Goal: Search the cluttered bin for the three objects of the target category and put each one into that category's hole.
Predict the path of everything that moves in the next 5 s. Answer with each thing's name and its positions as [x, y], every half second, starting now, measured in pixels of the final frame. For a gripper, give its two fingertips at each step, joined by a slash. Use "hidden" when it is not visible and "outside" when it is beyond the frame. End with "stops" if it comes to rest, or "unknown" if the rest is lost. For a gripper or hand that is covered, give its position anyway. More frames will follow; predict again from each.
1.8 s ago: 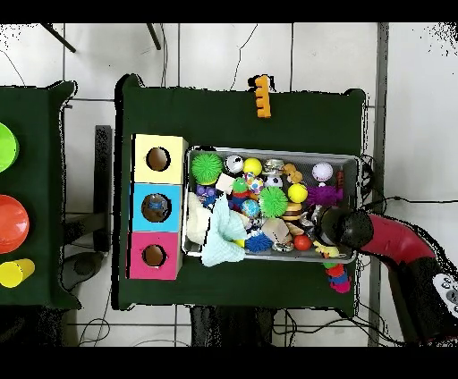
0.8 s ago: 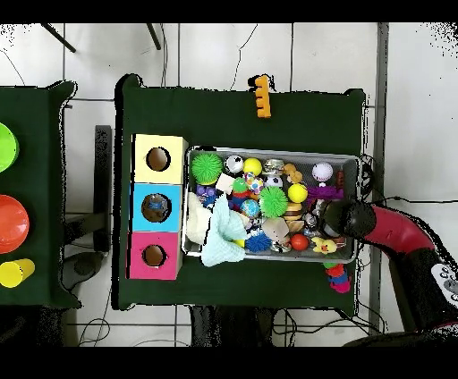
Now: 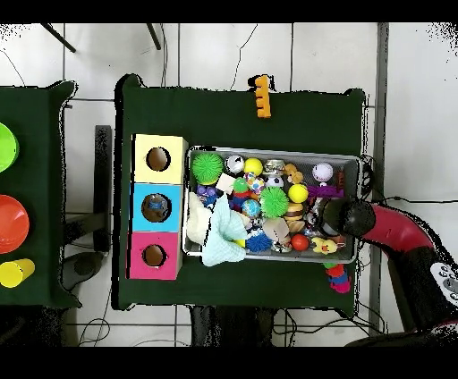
small orange basketball: hidden hidden hidden hidden [339, 220] [337, 216] [337, 216] [337, 214] [336, 212] stops
gripper: [313, 205]/[324, 209] [320, 205]/[332, 210] [331, 206]/[343, 212] [333, 223]/[345, 228] [337, 249]/[348, 255] [334, 248]/[345, 253] [332, 245]/[343, 250] [328, 238]/[339, 242] [325, 235]/[336, 239] [325, 236]/[335, 239] [330, 237]/[330, 237]

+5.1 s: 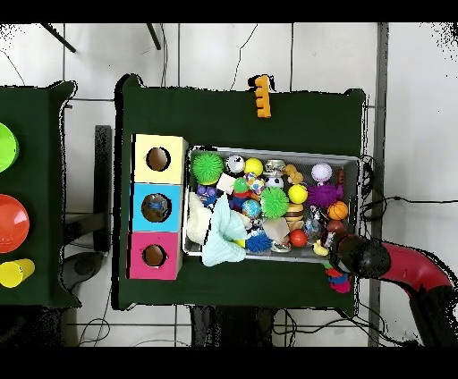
gripper: [330, 237]/[330, 237] [330, 237]/[330, 237] [328, 237]/[333, 239] [327, 236]/[338, 240] [338, 241]/[350, 247] [347, 242]/[359, 248] [332, 238]/[345, 243] [315, 234]/[328, 238] [310, 235]/[322, 238] [299, 232]/[311, 235] [300, 231]/[312, 235]

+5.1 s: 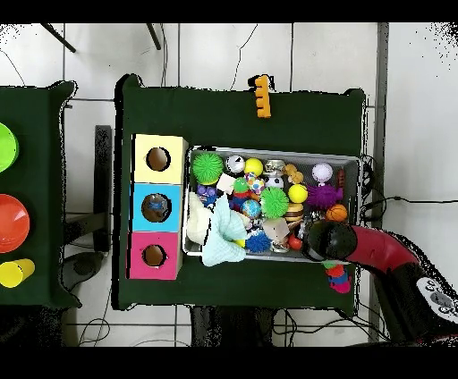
crumpled clear plastic bottle: [314, 229] hidden hidden hidden [325, 231] [326, 230] [327, 229] [327, 228] [326, 227] [326, 227] [327, 223]
gripper: [301, 231]/[313, 235] [309, 232]/[319, 237] [316, 236]/[323, 240] [317, 237]/[324, 240] [322, 238]/[327, 240] [328, 242]/[328, 242] [331, 241]/[331, 241] [330, 241]/[331, 242] [326, 234]/[336, 241] [326, 234]/[336, 240] [325, 230]/[335, 237]

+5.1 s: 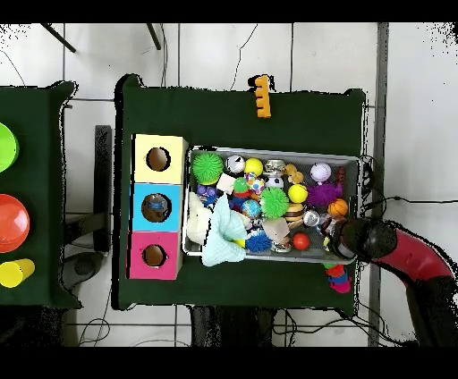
small orange basketball: [338, 208] [340, 186] [343, 171] [343, 171] [343, 171] [343, 171] [341, 175] [337, 179] stops
purple spiky ball: [323, 194] [319, 187] [318, 182] [317, 181] [317, 181] [318, 182] [318, 184] [315, 187] stops
white baseball: [321, 172] [311, 170] [304, 170] stops
crushed silver can: [311, 218] [312, 211] [314, 215] [314, 214] [314, 214] [314, 215] [314, 217] [312, 226] [312, 231] stops
crumpled clear plastic bottle: [327, 222] [333, 204] [332, 187] [332, 184] [332, 185] [332, 186] [332, 194] [325, 206] [323, 212] stops
gripper: [325, 228]/[336, 234] [327, 204]/[338, 210] [332, 190]/[333, 190] [332, 188]/[332, 188] [333, 188]/[333, 188] [333, 191]/[333, 191] [334, 200]/[334, 200] [335, 210]/[335, 210] [335, 219]/[335, 219] [334, 225]/[334, 225] [335, 225]/[335, 225]

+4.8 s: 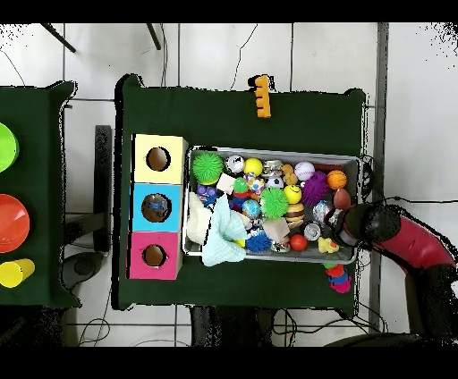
gripper: [335, 225]/[335, 225] [339, 227]/[339, 227] [338, 221]/[341, 224] [338, 216]/[342, 219] [338, 217]/[342, 220] [346, 222]/[352, 226] [351, 221]/[359, 227] [332, 215]/[342, 222] [313, 211]/[324, 217] stops

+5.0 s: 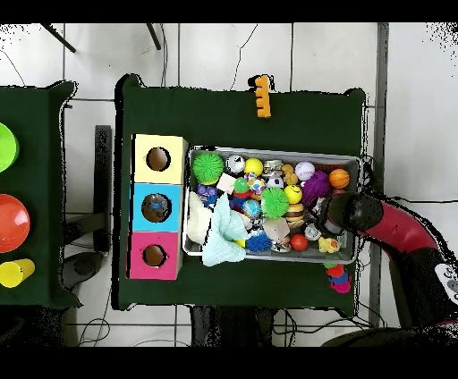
brown toy football: [339, 200] [343, 192] [344, 191] [344, 189] [344, 190] stops
gripper: [313, 209]/[323, 216] [322, 204]/[333, 210] [329, 204]/[334, 207] [334, 206]/[334, 206] [337, 207]/[337, 207] [347, 215]/[347, 215] [360, 215]/[360, 215] [361, 211]/[361, 211] stops

